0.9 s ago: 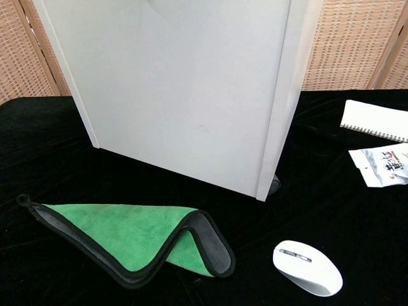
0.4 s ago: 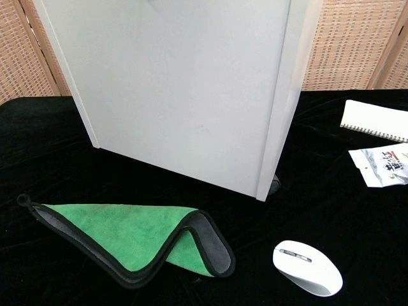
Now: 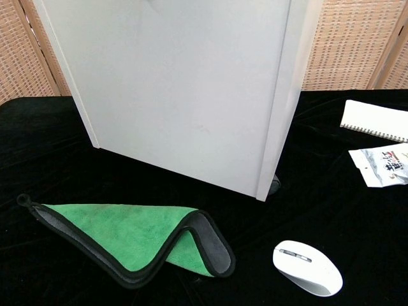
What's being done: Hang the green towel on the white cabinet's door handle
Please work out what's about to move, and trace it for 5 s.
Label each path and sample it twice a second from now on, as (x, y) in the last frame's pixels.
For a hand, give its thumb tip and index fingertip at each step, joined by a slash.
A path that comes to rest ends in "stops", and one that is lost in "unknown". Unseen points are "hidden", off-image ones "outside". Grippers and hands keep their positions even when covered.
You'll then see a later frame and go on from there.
green towel: (139, 240) (139, 240) (139, 240) (139, 240) (142, 241) (146, 229) (127, 193) (131, 159) (172, 155) (201, 153) (210, 151)
five-fingered robot hand: outside outside outside (46, 229)/(75, 198) (59, 229)/(78, 210) (67, 191)/(80, 177) (56, 126)/(74, 112) (87, 73)/(106, 64) (141, 53)/(160, 46) (175, 46)/(192, 40) (186, 41)/(204, 36)

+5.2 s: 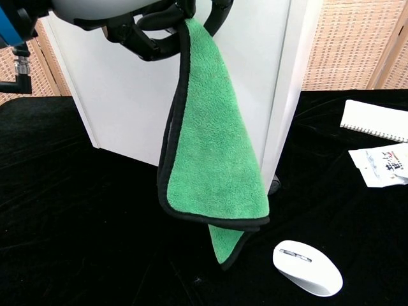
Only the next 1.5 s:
green towel: (212, 150) (199, 161) (177, 153) (173, 147)
five-fingered robot hand: (189, 40)/(207, 34) (181, 60)/(198, 55) (145, 75)/(212, 17) outside

